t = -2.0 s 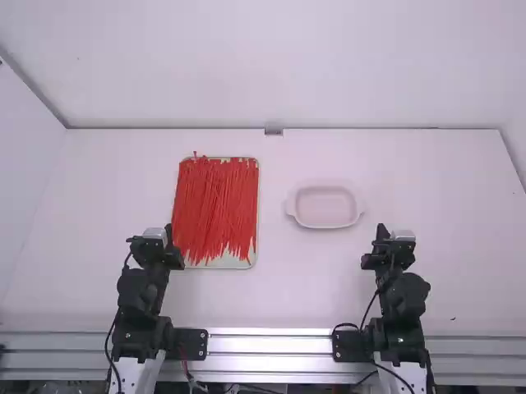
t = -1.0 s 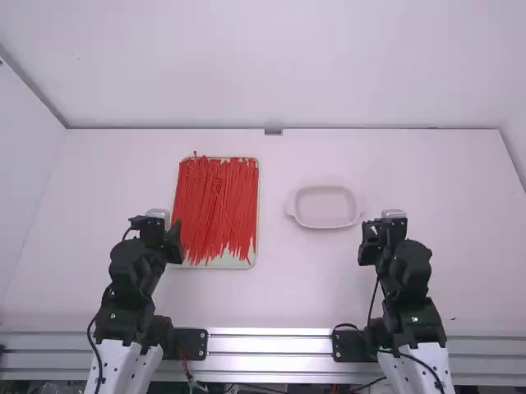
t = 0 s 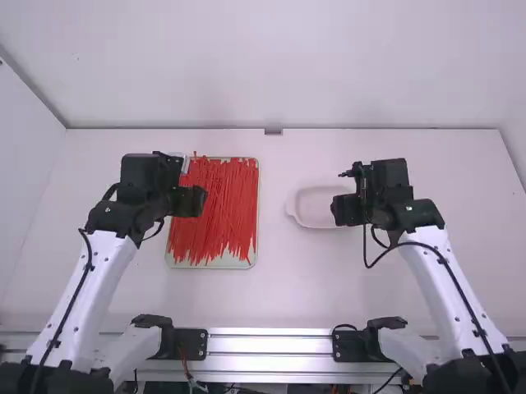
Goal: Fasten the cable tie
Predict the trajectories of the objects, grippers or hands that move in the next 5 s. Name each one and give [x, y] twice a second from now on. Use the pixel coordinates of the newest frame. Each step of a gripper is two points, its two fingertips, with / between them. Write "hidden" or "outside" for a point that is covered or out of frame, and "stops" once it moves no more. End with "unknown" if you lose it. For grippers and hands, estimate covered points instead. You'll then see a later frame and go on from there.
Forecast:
robot's left gripper: [178, 191]/[207, 195] [183, 184]/[216, 187] [190, 178]/[221, 178] [189, 174]/[218, 167] [197, 177]/[223, 169] [203, 178]/[222, 170] [207, 179]/[223, 174] [206, 186]/[220, 181] [209, 184]/[217, 181] [210, 186]/[217, 183] [211, 188]/[216, 187]
robot's right gripper: [332, 206]/[361, 202] [315, 198]/[346, 193] [305, 198]/[335, 192] [309, 201]/[340, 193] [308, 202]/[339, 194] [308, 202]/[338, 195] [307, 201]/[338, 193] stops

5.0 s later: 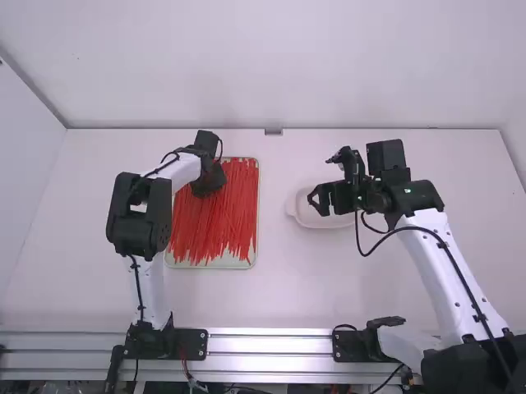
red cable tie: [228, 216] [227, 216] [227, 216] [225, 197] [219, 180] [220, 192] [230, 201] [246, 197] [257, 191] [263, 187] [269, 183]
robot's left gripper: [211, 188]/[216, 187] [212, 189]/[214, 188] [213, 188]/[214, 187] [210, 147]/[211, 147] [194, 107]/[195, 106] [200, 142]/[201, 142] [225, 154]/[226, 154] [245, 151]/[246, 152] [252, 142]/[252, 142] [252, 131]/[253, 131] [252, 127]/[253, 127]
robot's right gripper: [308, 198]/[339, 190] [308, 198]/[339, 190] [308, 198]/[339, 190] [308, 197]/[339, 190] [308, 194]/[339, 185] [305, 193]/[335, 184] [280, 196]/[306, 181] [270, 188]/[295, 172] [264, 179]/[288, 162] [251, 182]/[275, 163] [255, 178]/[266, 170]

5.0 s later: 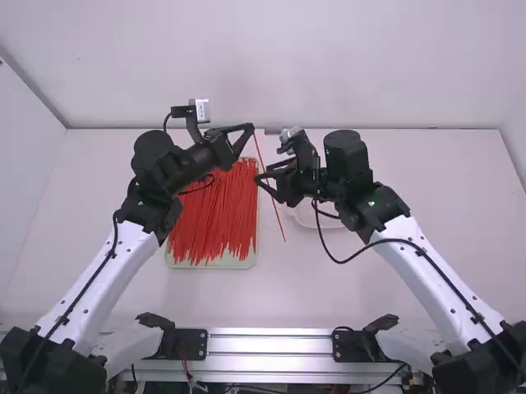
red cable tie: [269, 183] [279, 177] [300, 165] [311, 161] [300, 163] [302, 160] [305, 154] [297, 147] [294, 141] [298, 139] [295, 135]
robot's left gripper: [252, 127]/[253, 127] [248, 125]/[260, 128] [229, 106]/[245, 135] [263, 104]/[265, 136] [293, 110]/[288, 140] [289, 109]/[294, 132] [292, 102]/[294, 136] [302, 106]/[303, 131] [300, 100]/[302, 117] [300, 100]/[300, 109] [300, 102]/[300, 102]
robot's right gripper: [255, 178]/[266, 170] [263, 172]/[263, 172] [300, 152]/[300, 152] [297, 163]/[297, 163] [293, 161]/[293, 161] [295, 157]/[295, 157] [300, 151]/[300, 151] [291, 143]/[291, 143] [289, 137]/[289, 137] stops

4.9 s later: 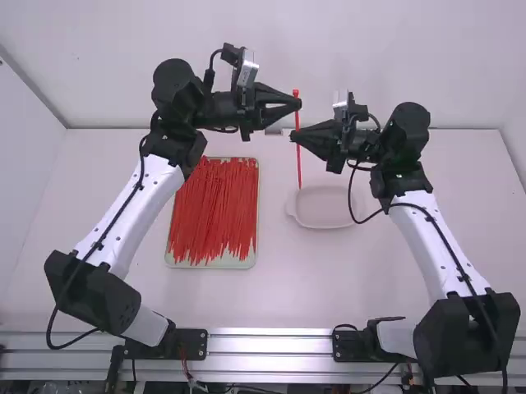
red cable tie: [298, 139] [287, 122] [283, 111] [284, 111] [315, 84] [344, 62] [363, 58] [383, 59] [397, 63] [389, 47] [366, 47]
robot's left gripper: [300, 103]/[300, 103] [287, 82]/[287, 82] [283, 68]/[283, 68] [282, 62]/[282, 67] [280, 58]/[287, 92] [267, 57]/[281, 88] [265, 56]/[280, 86] [249, 45]/[270, 72] [242, 40]/[265, 65] stops
robot's right gripper: [291, 135]/[291, 135] [289, 154]/[291, 134] [284, 161]/[284, 149] [283, 157]/[283, 157] [297, 141]/[297, 141] [331, 112]/[331, 112] [349, 103]/[349, 103] [366, 104]/[366, 104] [388, 119]/[388, 119] [377, 91]/[377, 91] [366, 94]/[366, 94]

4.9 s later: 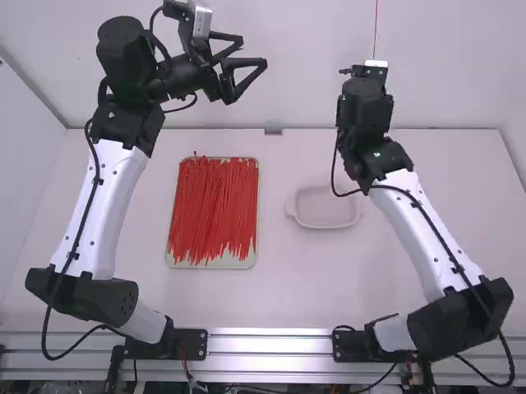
red cable tie: [375, 46] [331, 52] [296, 62] [282, 65] [268, 68] [256, 70] [253, 69] [251, 70] [248, 78] [248, 93] [251, 112]
robot's left gripper: [244, 40]/[266, 63] [240, 36]/[264, 56] [231, 27]/[257, 35] [234, 28]/[252, 28] [242, 27]/[242, 27] [242, 26]/[242, 26] [238, 23]/[240, 22] [237, 22]/[237, 22] [231, 27]/[231, 27] [248, 51]/[248, 51] [256, 78]/[256, 78]
robot's right gripper: [370, 90]/[370, 90] [342, 102]/[342, 102] [314, 112]/[314, 112] [286, 116]/[286, 116] [283, 118]/[283, 118] [280, 117]/[280, 117] [278, 118]/[278, 118] [264, 121]/[290, 117] [255, 123]/[296, 112] [315, 109]/[369, 90] [335, 102]/[371, 66]

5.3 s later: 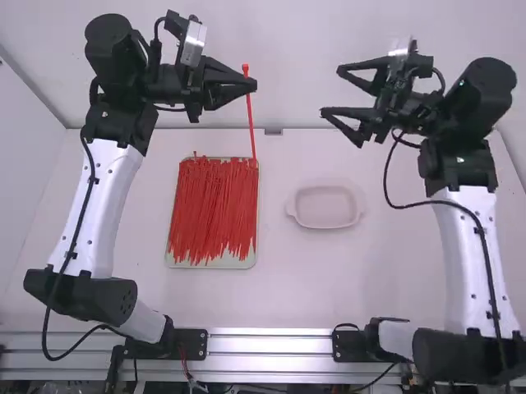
red cable tie: [251, 120] [258, 116] [264, 113] [271, 109] [274, 104] [276, 101] [276, 103] [275, 104] [267, 106] [260, 124] [262, 130]
robot's left gripper: [256, 85]/[256, 85] [261, 85]/[261, 85] [276, 74]/[276, 74] [275, 60]/[276, 70] [274, 51]/[275, 59] [273, 48]/[275, 57] [275, 52]/[275, 54] [275, 53]/[275, 53] [267, 54]/[267, 54] [251, 66]/[251, 66] [255, 74]/[255, 74]
robot's right gripper: [321, 112]/[336, 72] [290, 134]/[294, 92] [269, 131]/[270, 109] [268, 120]/[268, 120] [272, 112]/[272, 112] [272, 112]/[272, 112] [272, 112]/[272, 112] [271, 131]/[273, 97] [301, 153]/[297, 113] [282, 170]/[275, 121] [284, 166]/[280, 114]

